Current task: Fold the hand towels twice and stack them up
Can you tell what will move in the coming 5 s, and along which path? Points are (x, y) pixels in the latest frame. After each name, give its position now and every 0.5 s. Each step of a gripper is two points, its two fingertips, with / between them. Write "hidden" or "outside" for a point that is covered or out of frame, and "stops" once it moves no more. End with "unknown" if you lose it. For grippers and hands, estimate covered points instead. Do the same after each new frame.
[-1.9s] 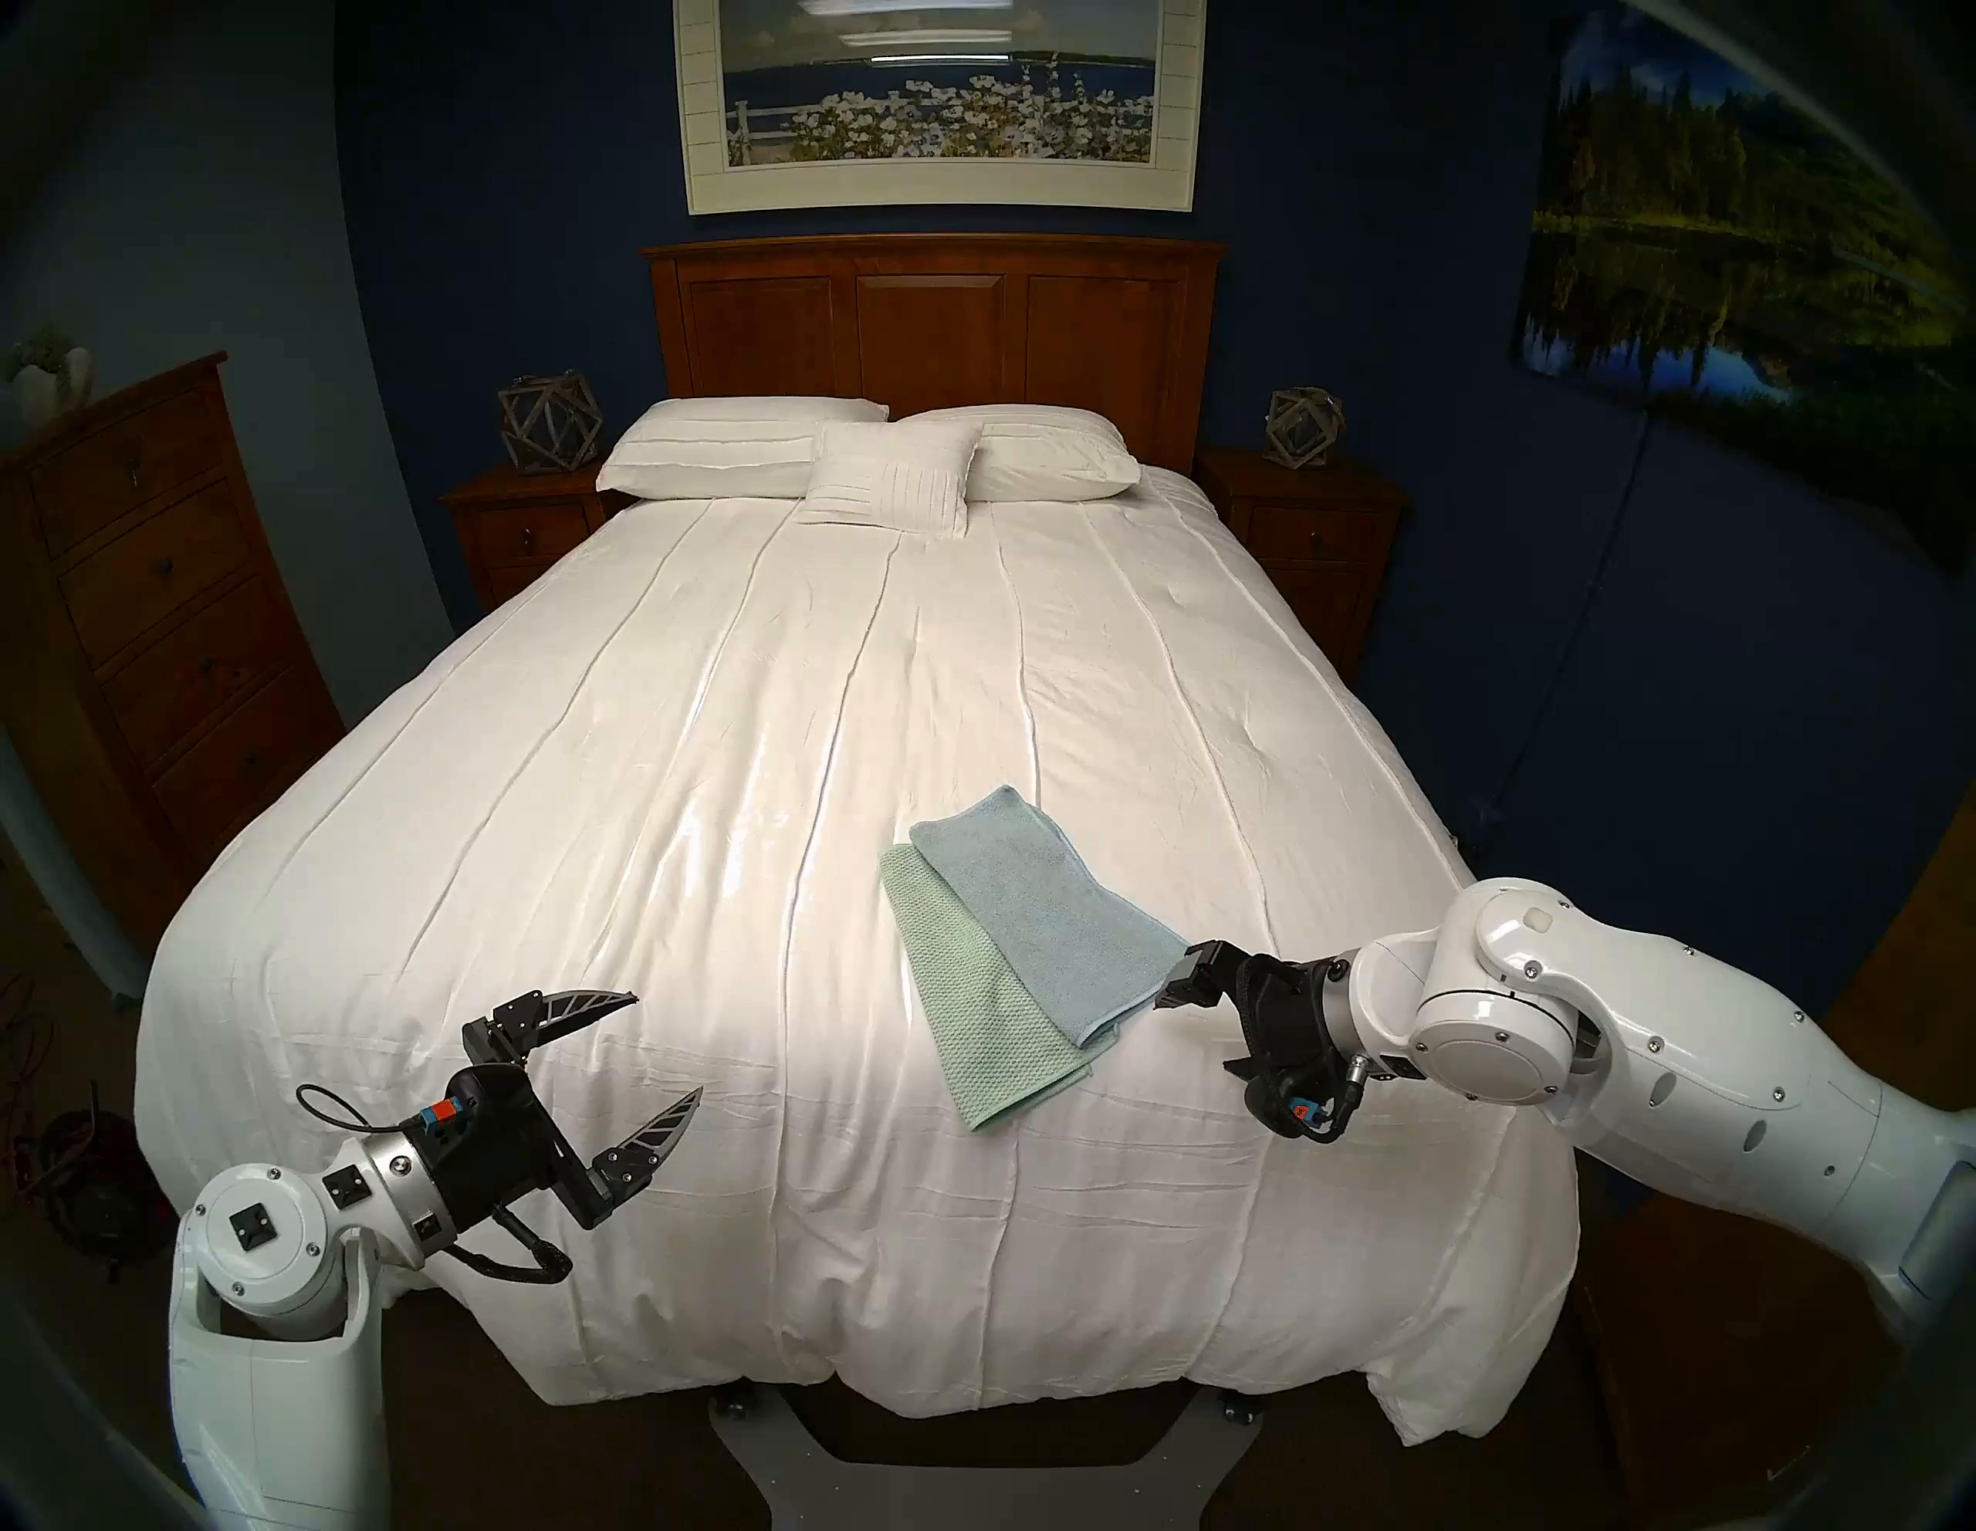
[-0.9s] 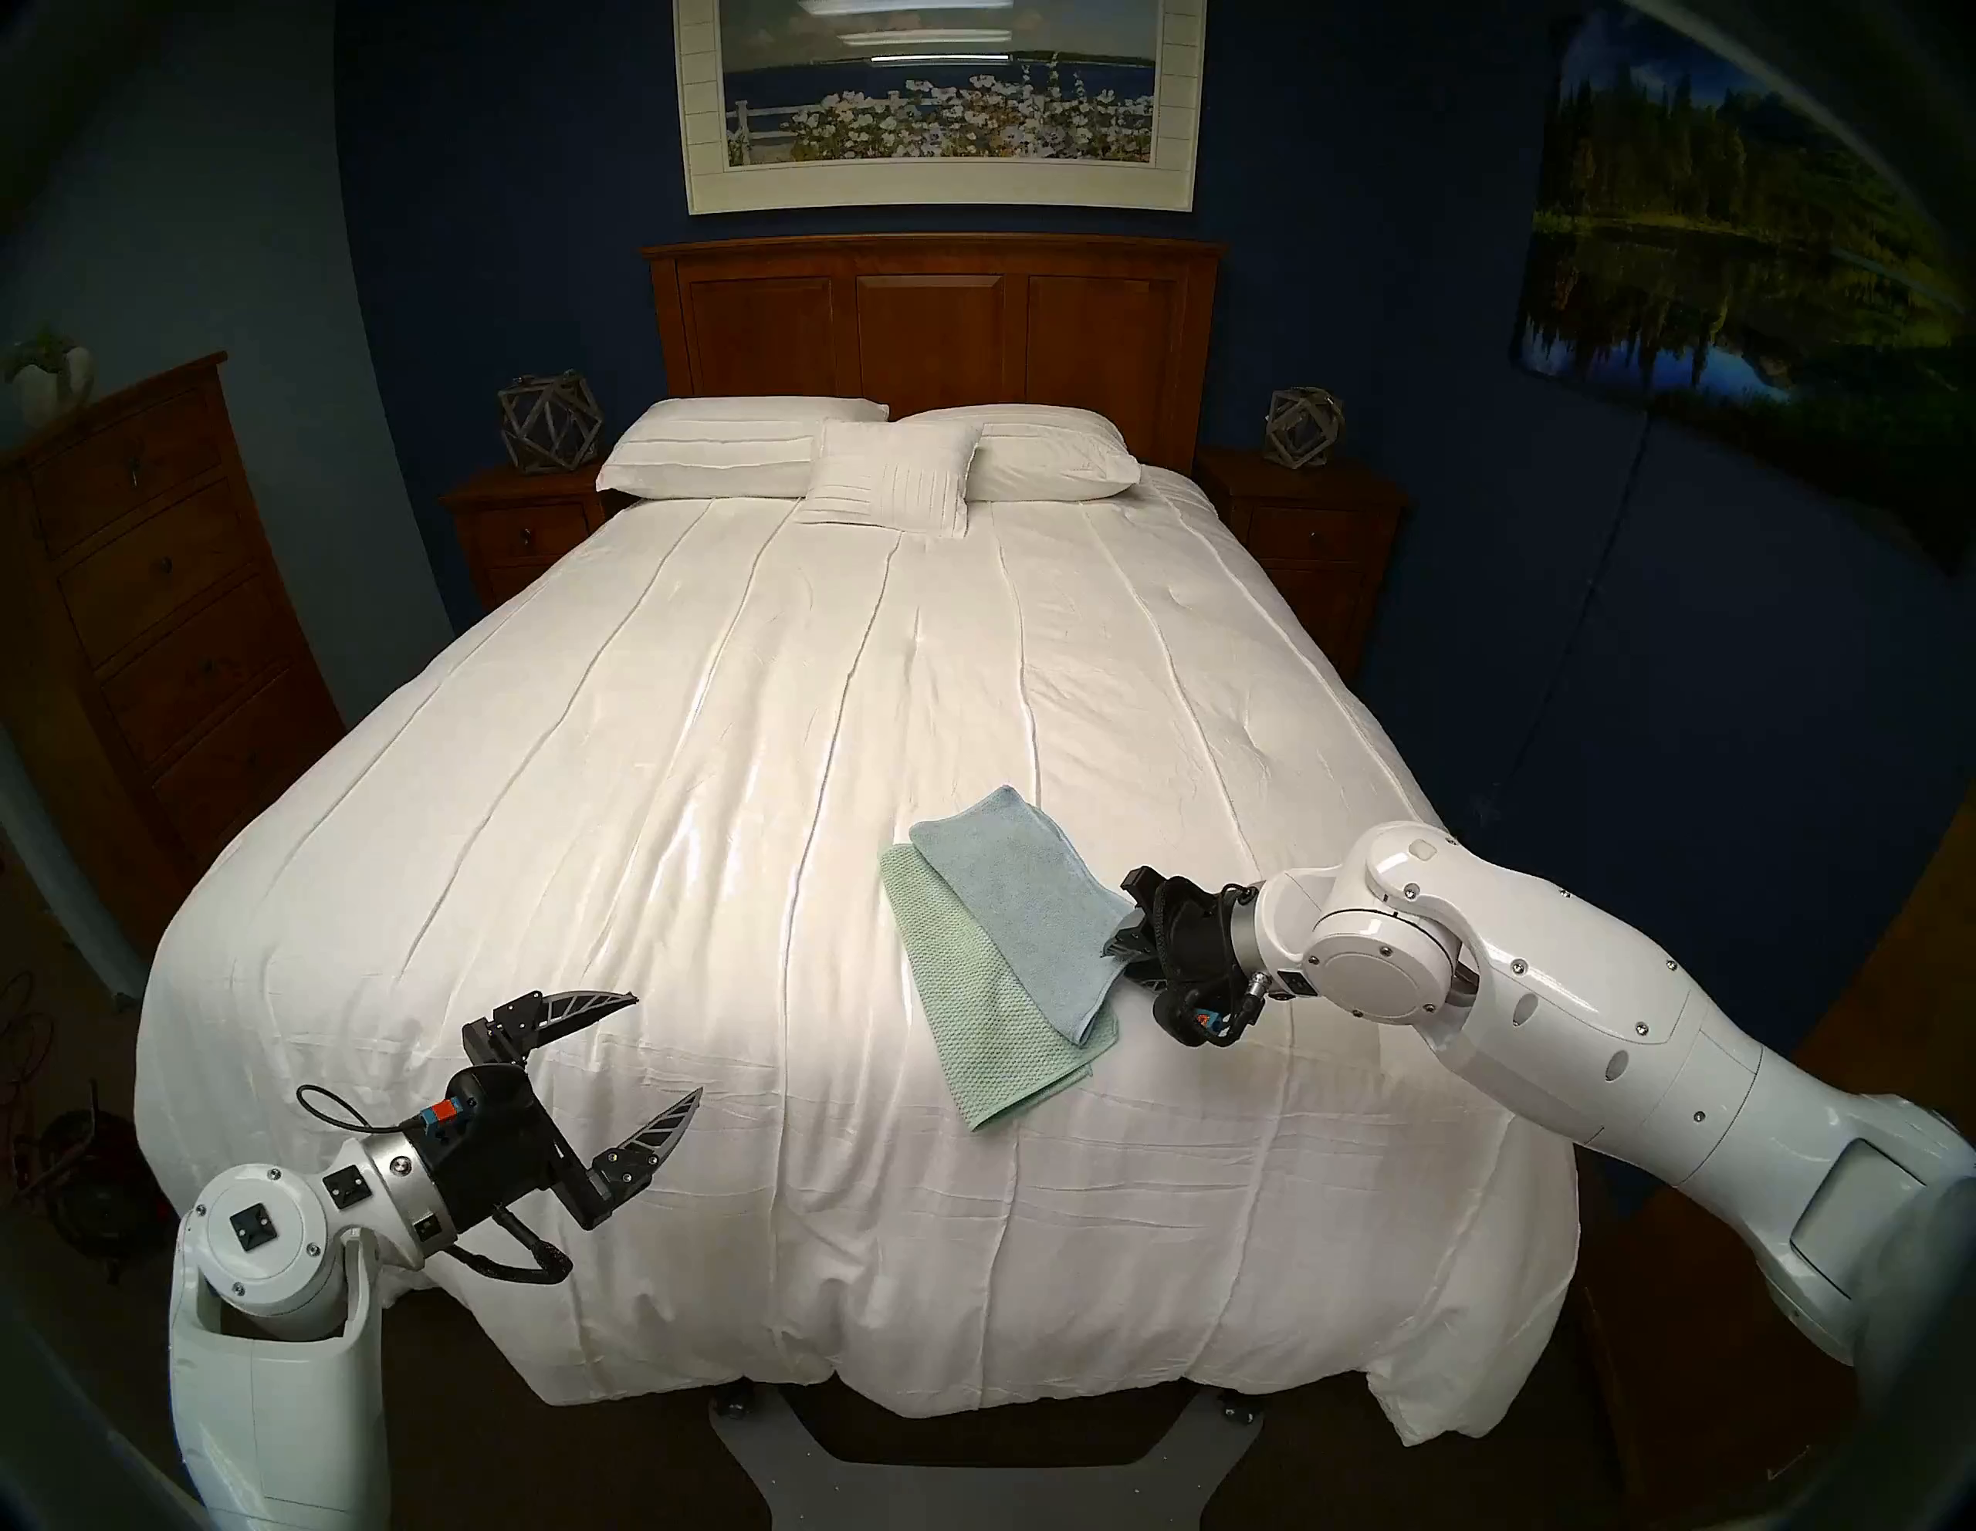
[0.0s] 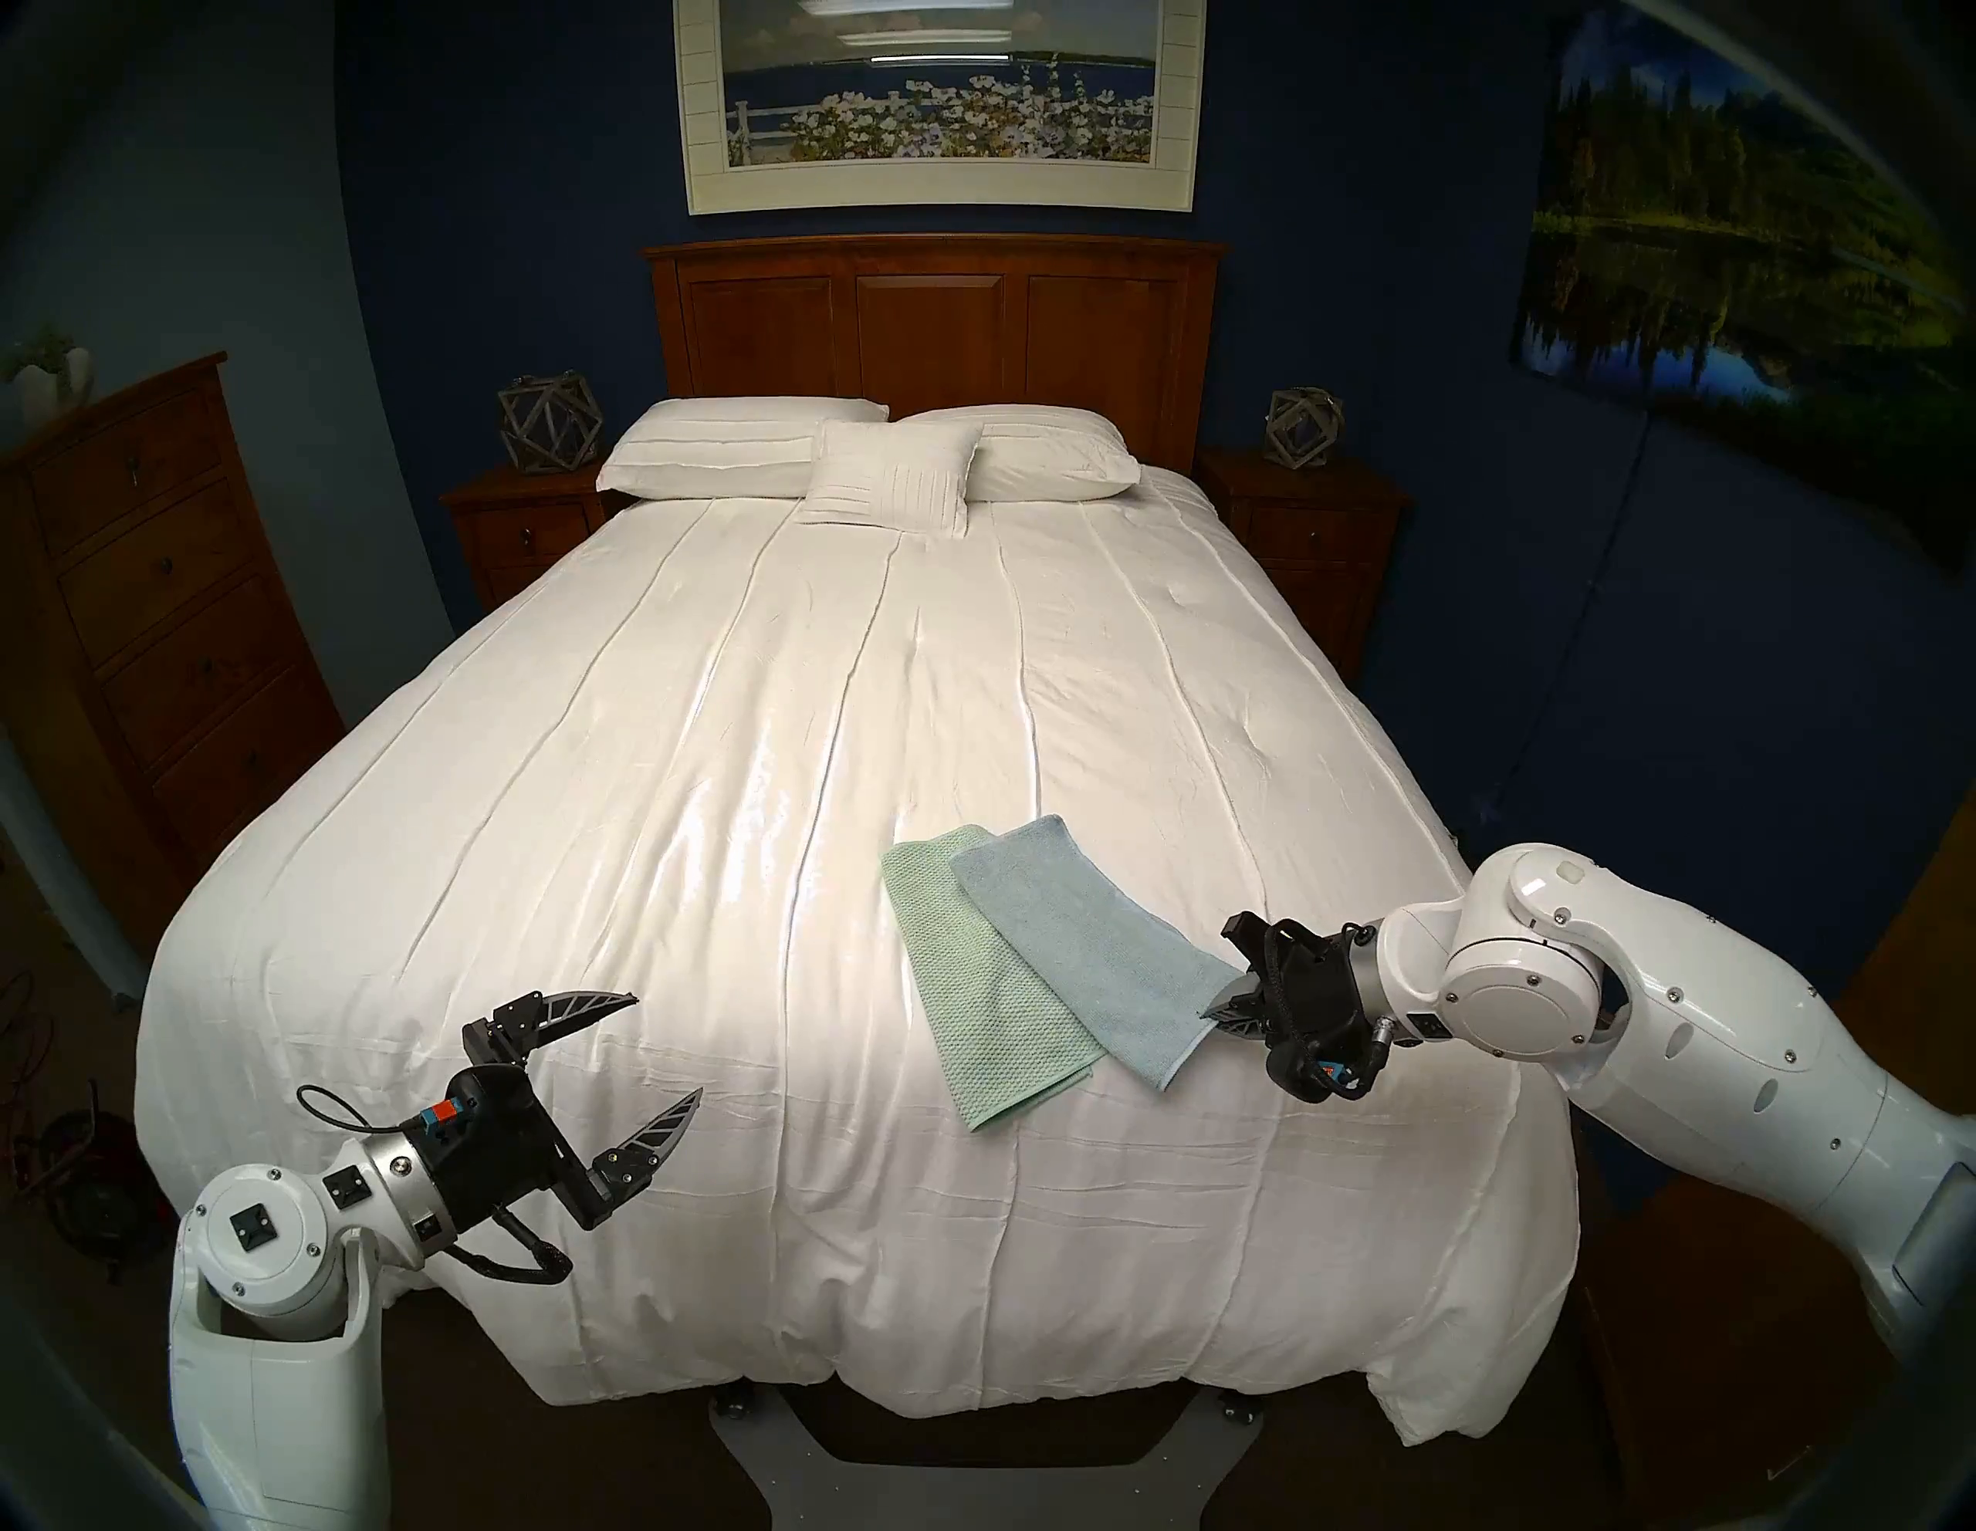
blue hand towel: (1096, 948) (1118, 957) (1084, 921) (1061, 914) stops
robot's right gripper: (1202, 1014)/(1205, 1016) (1236, 1005)/(1239, 1008) (1166, 893)/(1168, 895) (1099, 866)/(1100, 868) (1038, 841)/(1040, 843) (1006, 862)/(1011, 866) (981, 776)/(1040, 834) (1110, 893)/(1174, 946) (1137, 910)/(1198, 971) (1115, 892)/(1171, 956) (1094, 874)/(1146, 931)

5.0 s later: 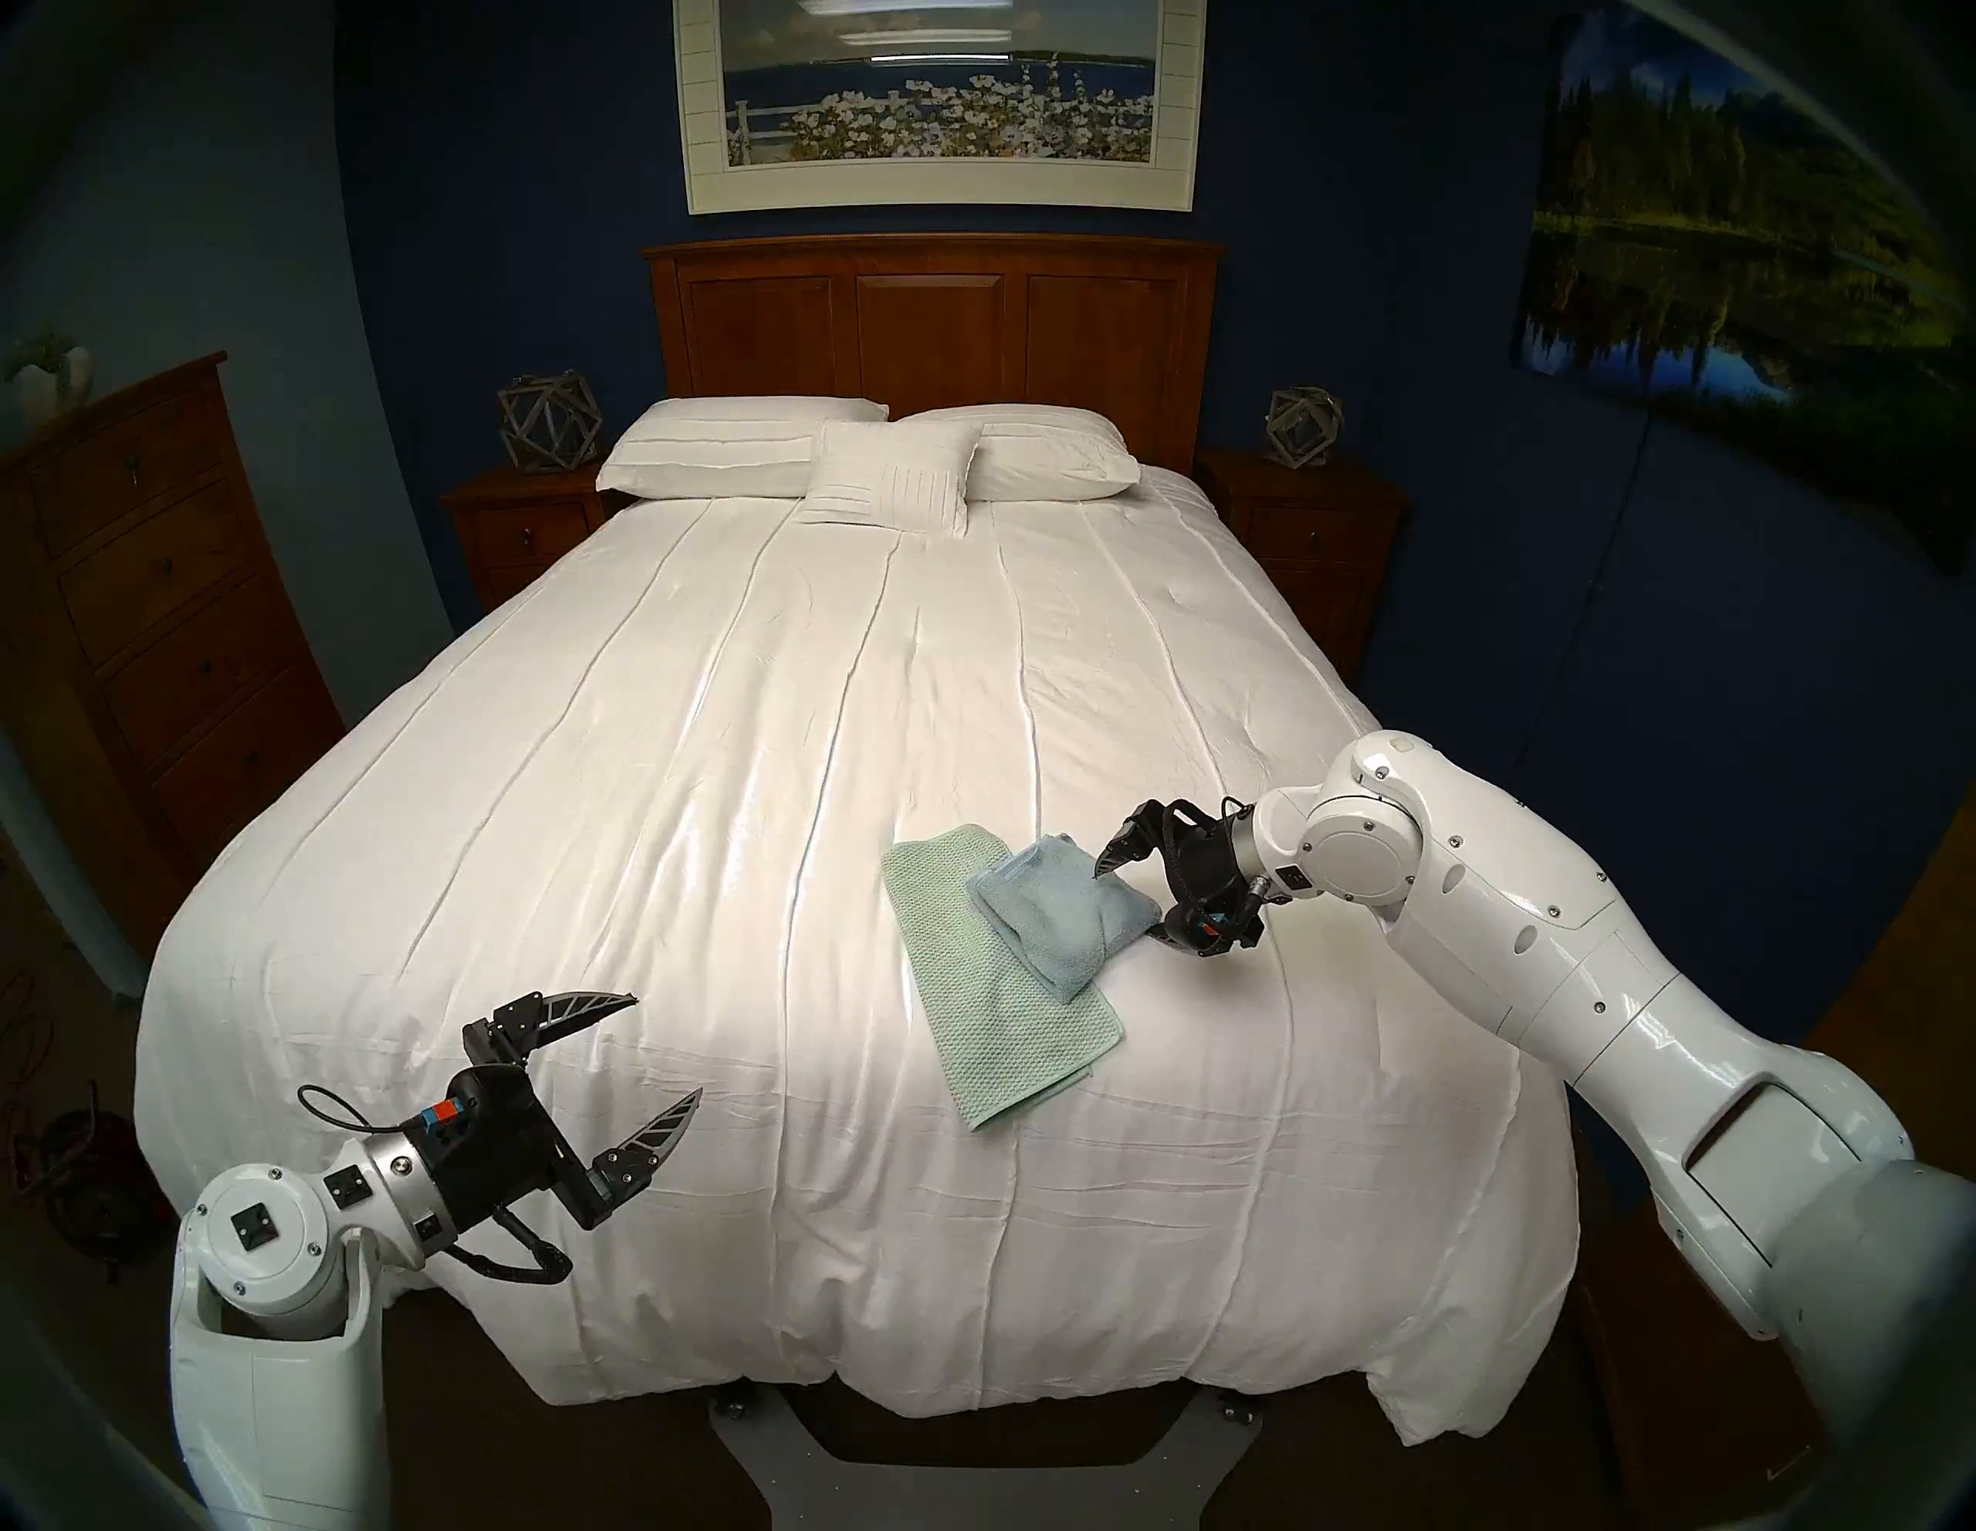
blue hand towel: (1062, 914) (1099, 910) (1159, 910) (1254, 917) stops
robot's right gripper: (1094, 874)/(1146, 931) (1118, 887)/(1137, 907) (1243, 887)/(1245, 889) (1334, 917)/(1339, 922) (1294, 855)/(1348, 918) (1132, 932)/(1190, 996) (1031, 991)/(1096, 1053) (1017, 1026)/(1081, 1095) (1002, 1016)/(1059, 1083) (1009, 1011)/(1043, 1053) (1044, 1046)/(1053, 1057)

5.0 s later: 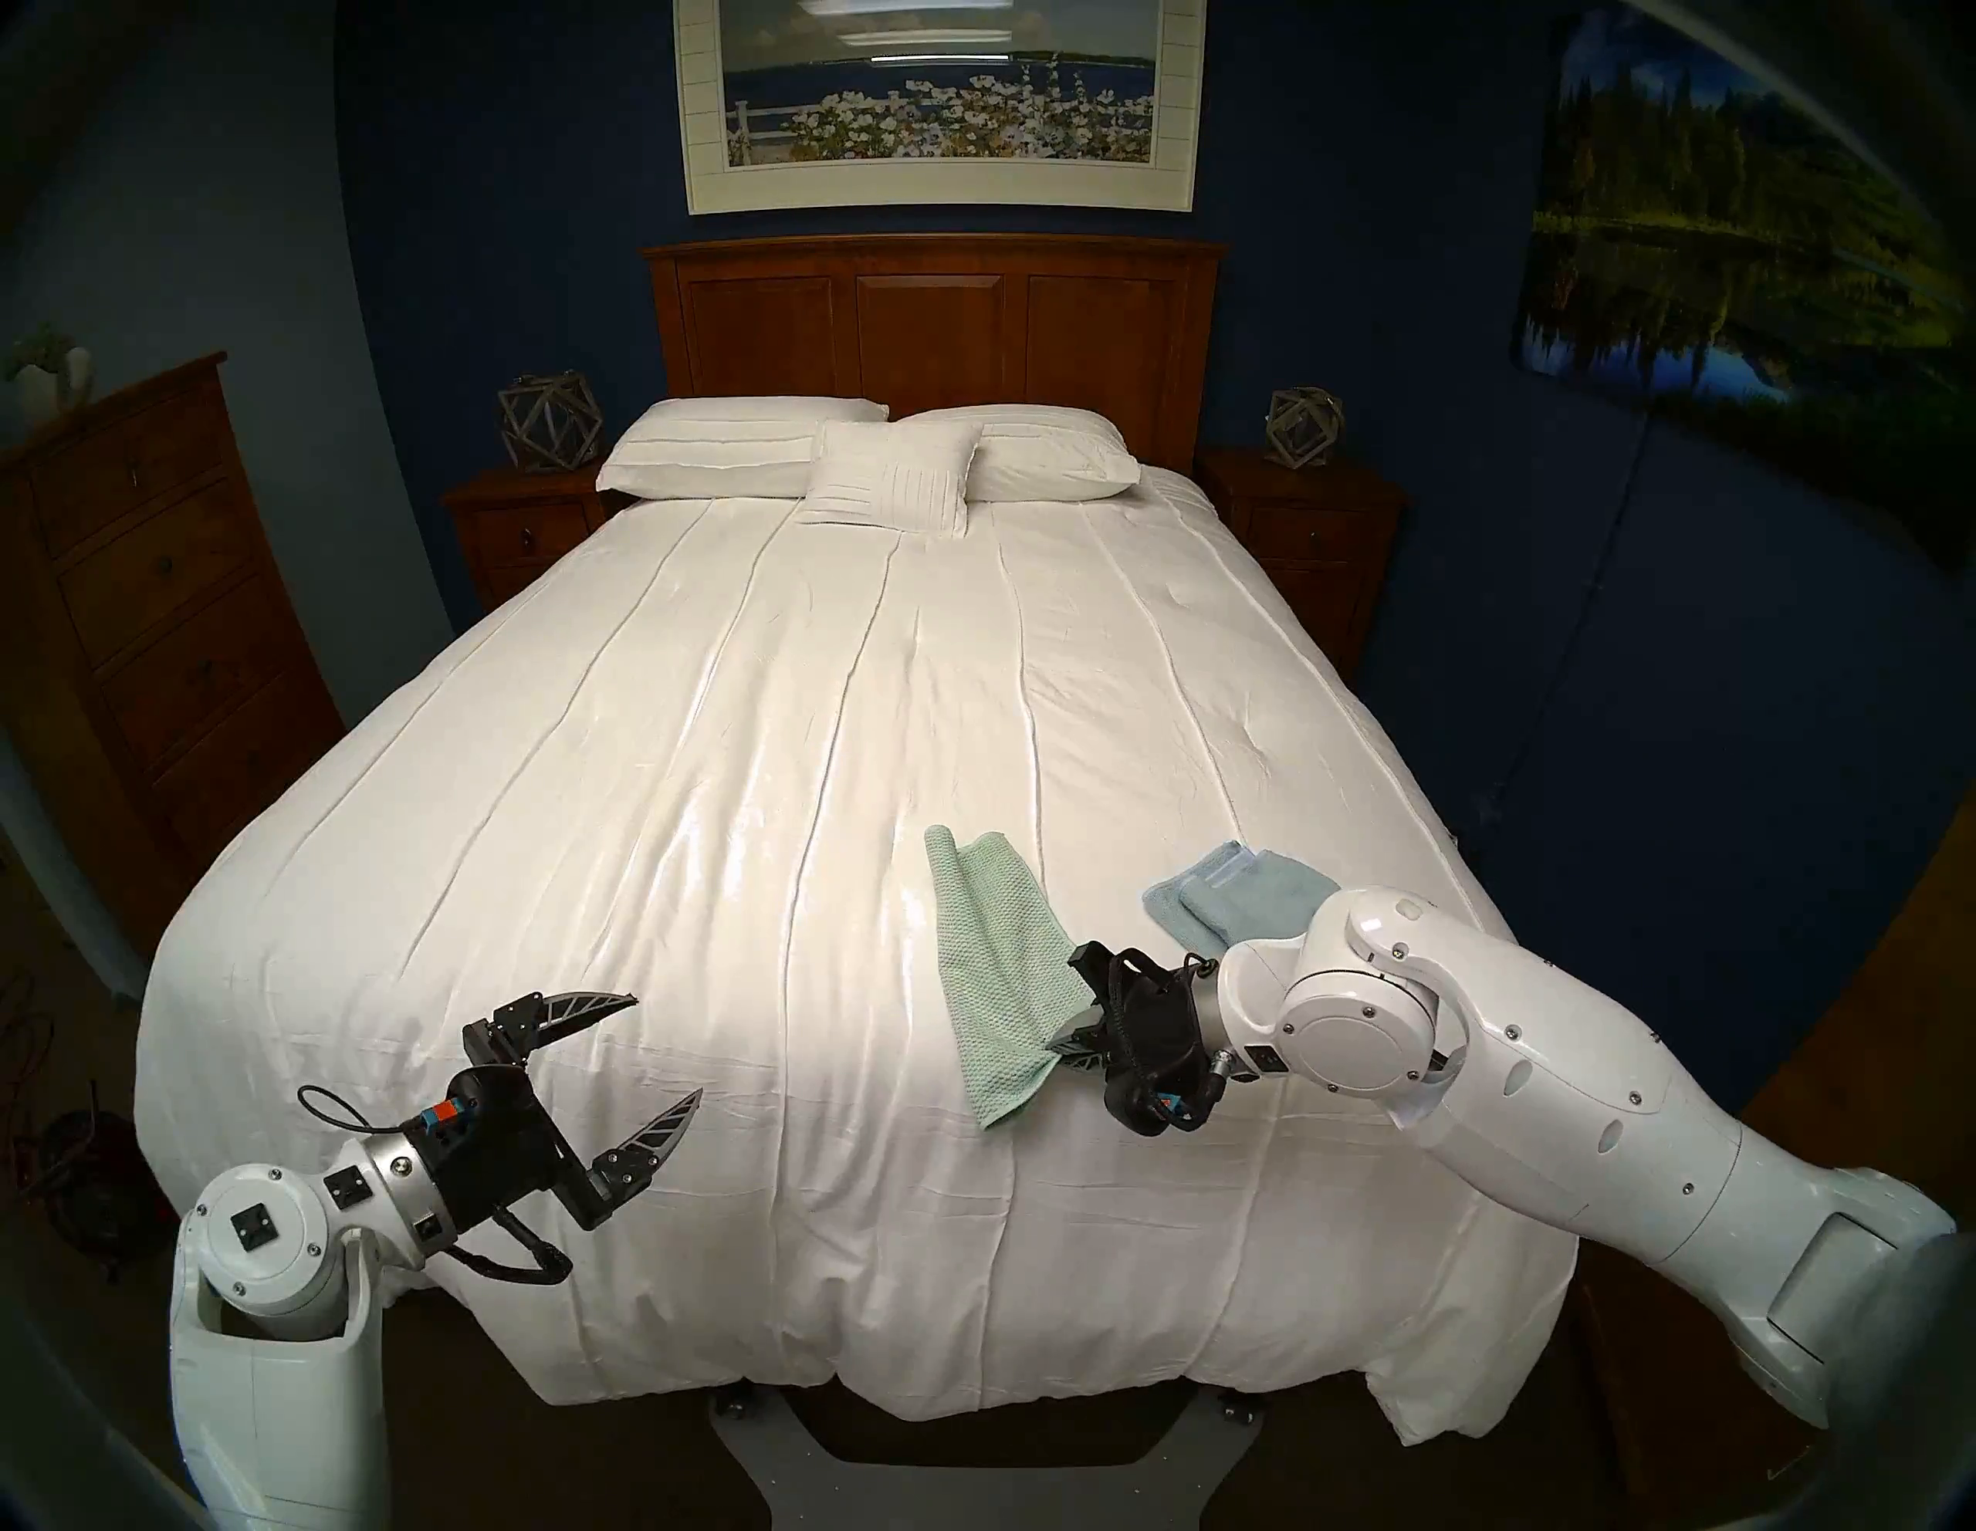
green hand towel: (1007, 972) (997, 961) (988, 950) (979, 938) (959, 925) (949, 916) (957, 909) (979, 912) (998, 927) (1001, 937) (1003, 944)
robot's left gripper: (636, 1002)/(701, 1087) (636, 1002)/(701, 1087) (636, 1003)/(701, 1087) (636, 1003)/(701, 1087) (636, 1003)/(701, 1087) (636, 1003)/(701, 1087) (636, 1003)/(701, 1087) (636, 1003)/(701, 1087) (636, 1002)/(701, 1087) (639, 1004)/(705, 1089) (798, 1016)/(849, 1123)
robot's right gripper: (1044, 1046)/(1053, 1057) (1088, 1044)/(1090, 1047) (1036, 933)/(1038, 936) (1007, 931)/(1009, 933) (966, 877)/(967, 879) (935, 846)/(937, 849) (904, 808)/(950, 867) (989, 814)/(1045, 874) (1030, 854)/(1090, 911) (1142, 907)/(1209, 962) (1239, 871)/(1298, 939)

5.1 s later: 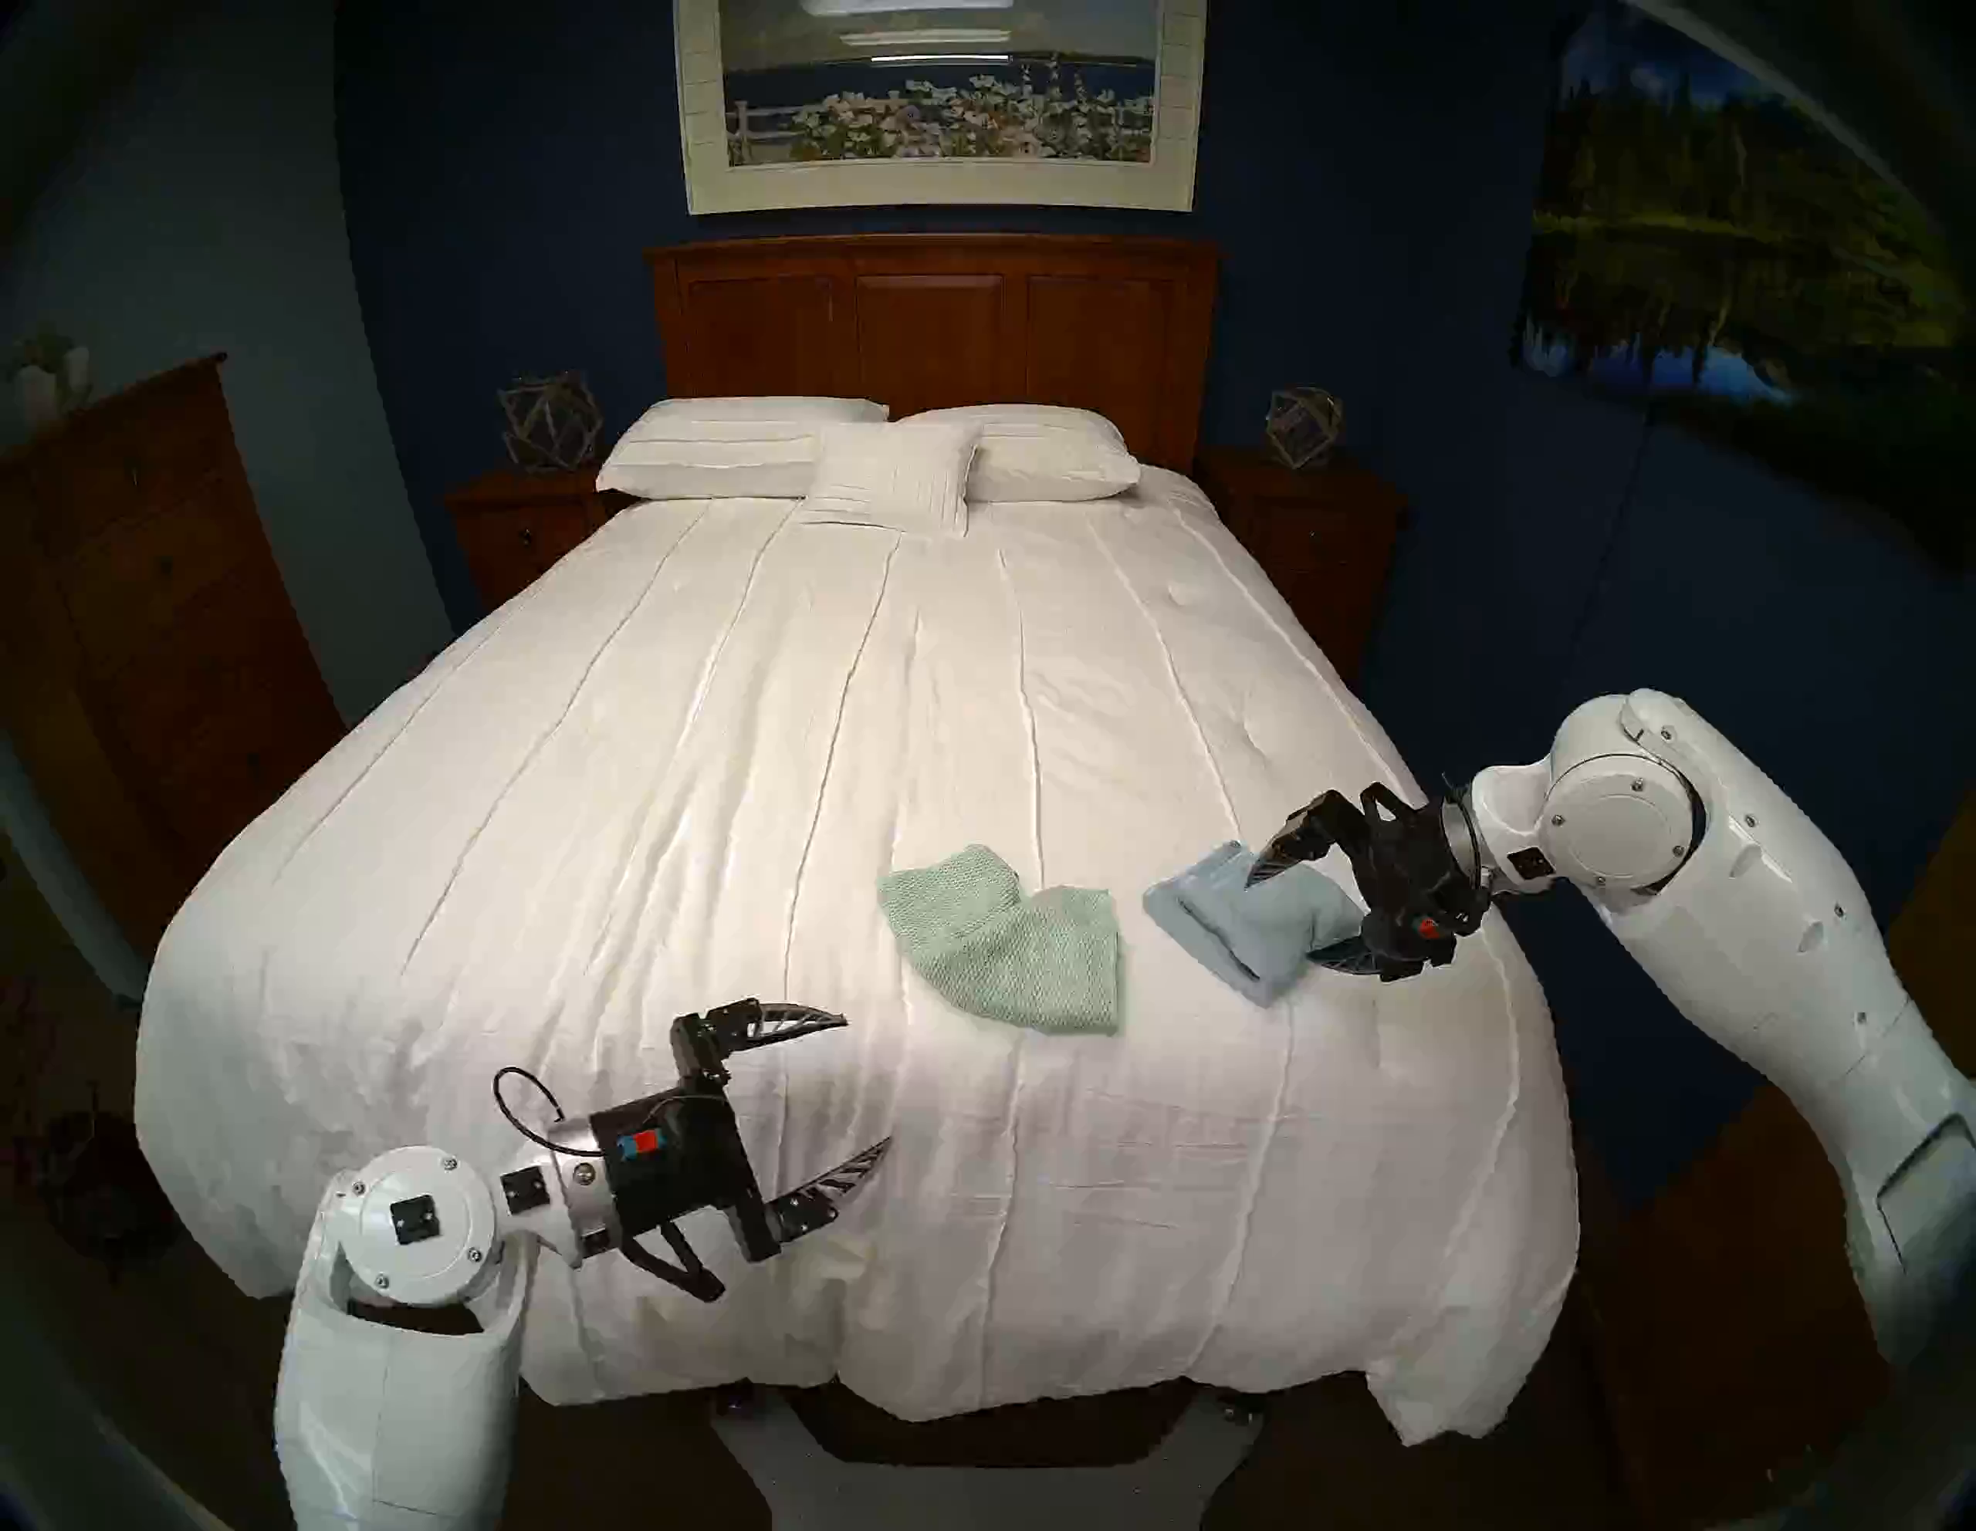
green hand towel: (1003, 944) (1003, 944) (1003, 944) (1003, 944) (1003, 944) (998, 936) (991, 925) (985, 914) (965, 907) stops
robot's left gripper: (839, 1024)/(886, 1134) (1003, 1034)/(1028, 1147) (1028, 990)/(1044, 1088) (1023, 909)/(1044, 998) (1028, 919)/(1050, 1009) (1057, 945)/(1078, 1038) (1068, 956)/(1083, 1019) (1044, 928)/(1045, 932) (929, 864)/(931, 867) (914, 860)/(920, 870) (855, 799)/(904, 872)
robot's right gripper: (1247, 883)/(1307, 952) (1241, 934)/(1300, 1009) (1261, 949)/(1314, 1030) (1275, 943)/(1321, 1027) (1289, 946)/(1332, 1030) (1293, 951)/(1335, 1036) (1306, 955)/(1346, 1042) (1308, 958)/(1348, 1045) (1300, 960)/(1340, 1047) (1280, 974)/(1322, 1058) (1246, 937)/(1287, 1020)

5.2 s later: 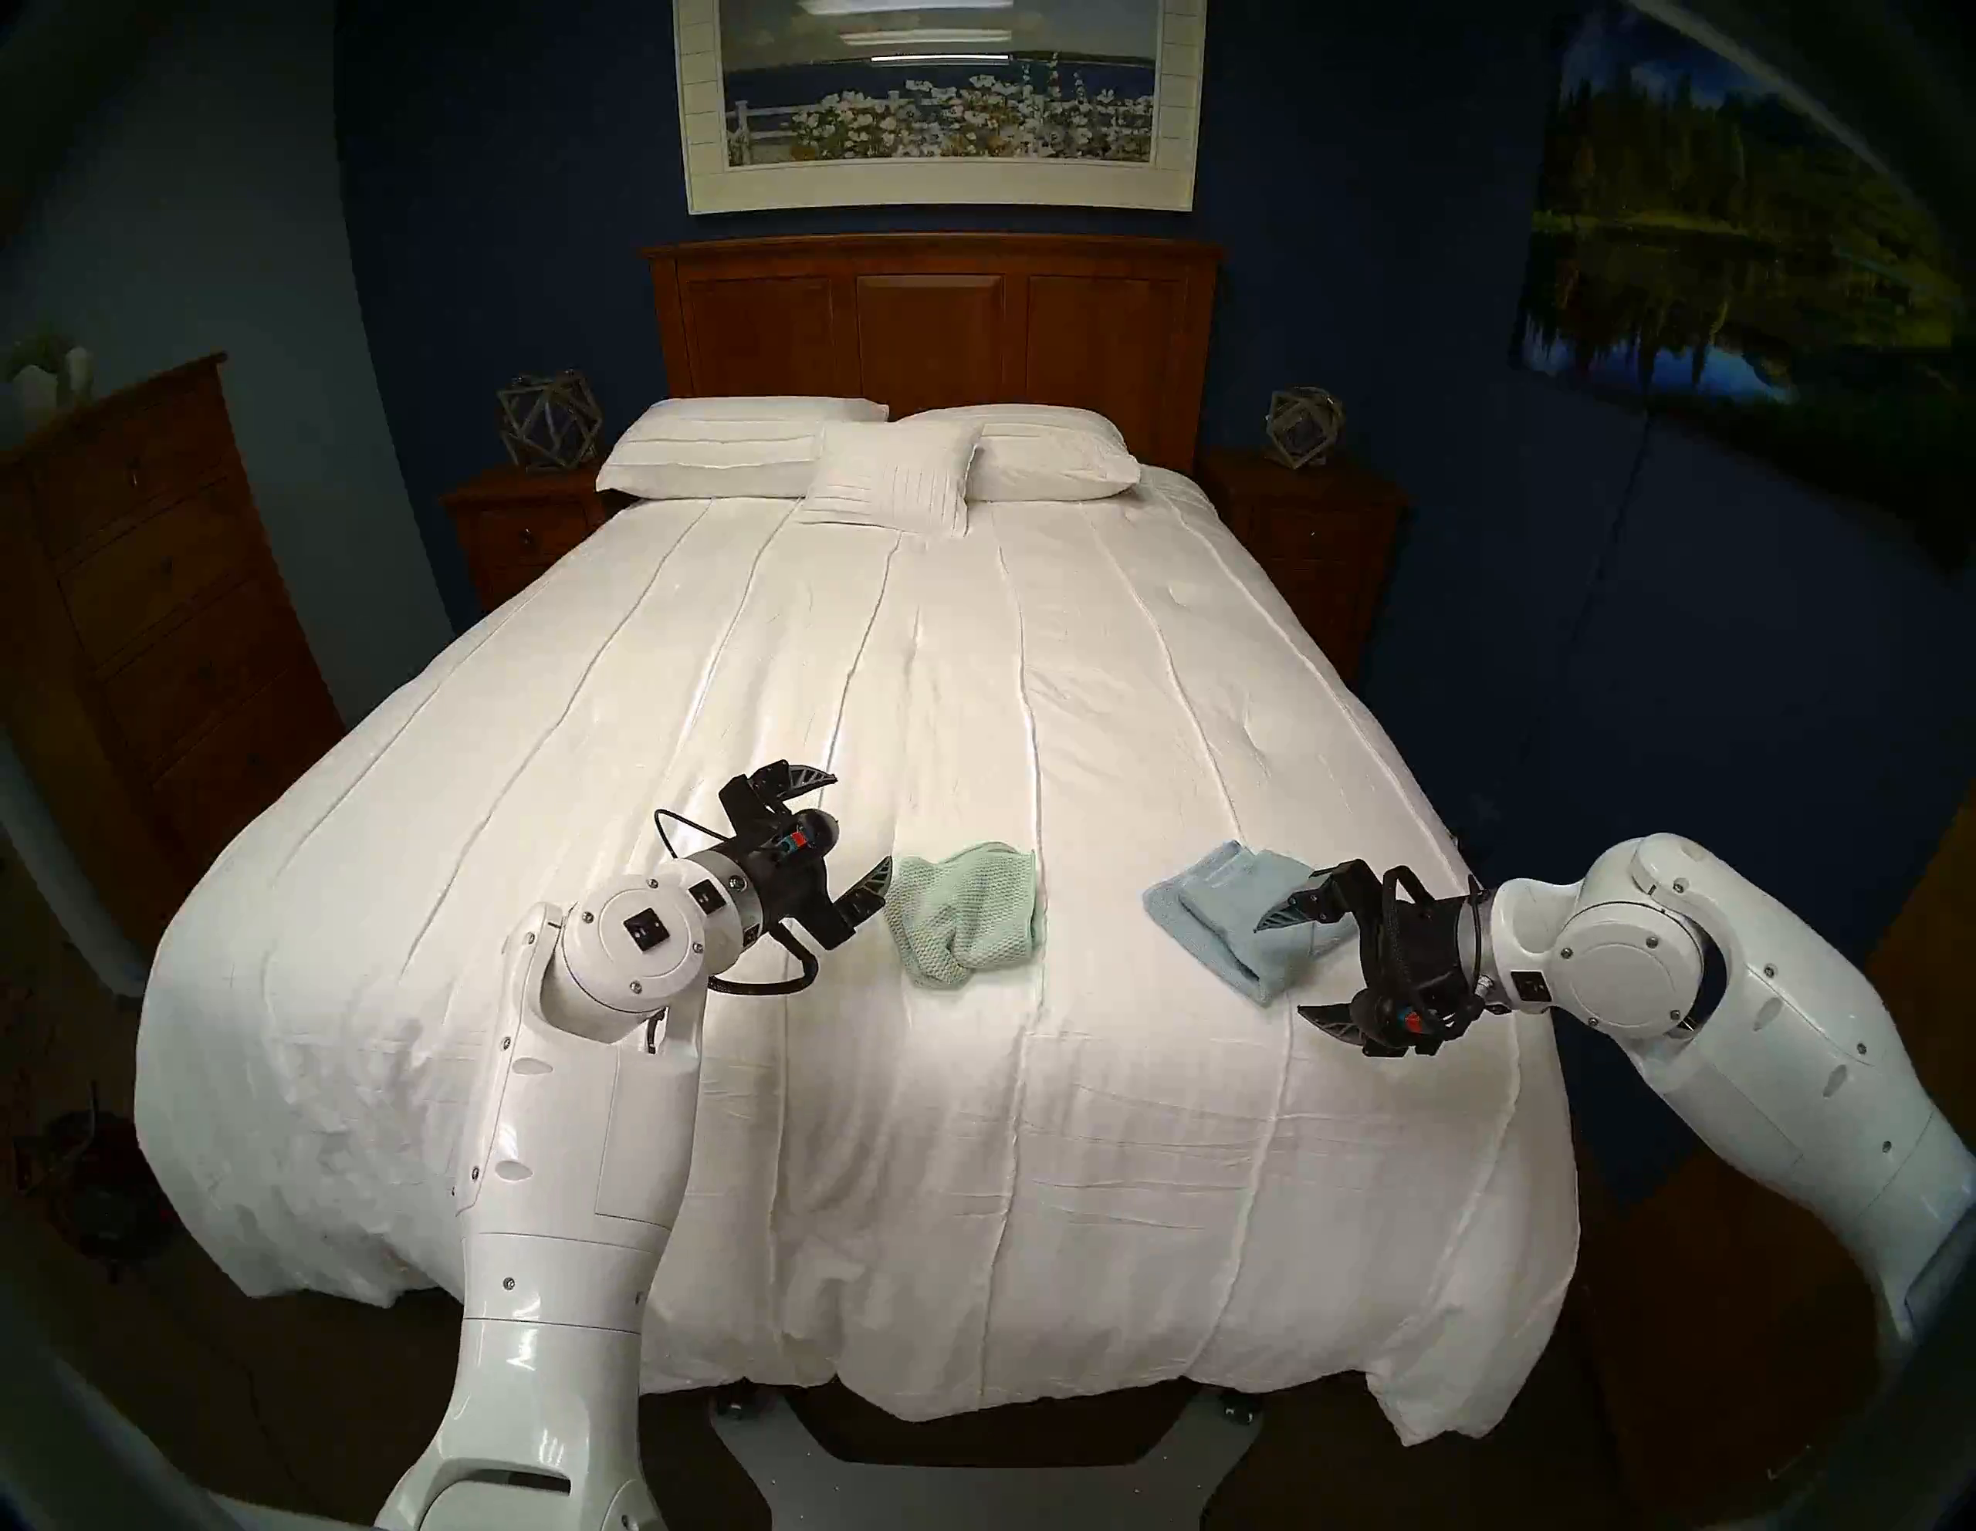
blue hand towel: (1254, 917) (1254, 917) (1254, 917) (1245, 907) (1224, 882) (1127, 818) (1019, 790) (939, 791) (890, 820) (892, 901) (957, 923)
robot's left gripper: (837, 783)/(889, 856) (780, 799)/(842, 877) (757, 892)/(815, 976) (751, 930)/(808, 1015) stops
robot's right gripper: (1255, 929)/(1297, 1010) (1301, 900)/(1340, 977) (1272, 900)/(1313, 972) (1255, 880)/(1297, 948) (1252, 870)/(1255, 873) (1160, 766)/(1162, 768) (1044, 756)/(1046, 759) (940, 768)/(942, 770) (885, 738)/(887, 741) (890, 849)/(893, 851) (978, 897)/(980, 898)

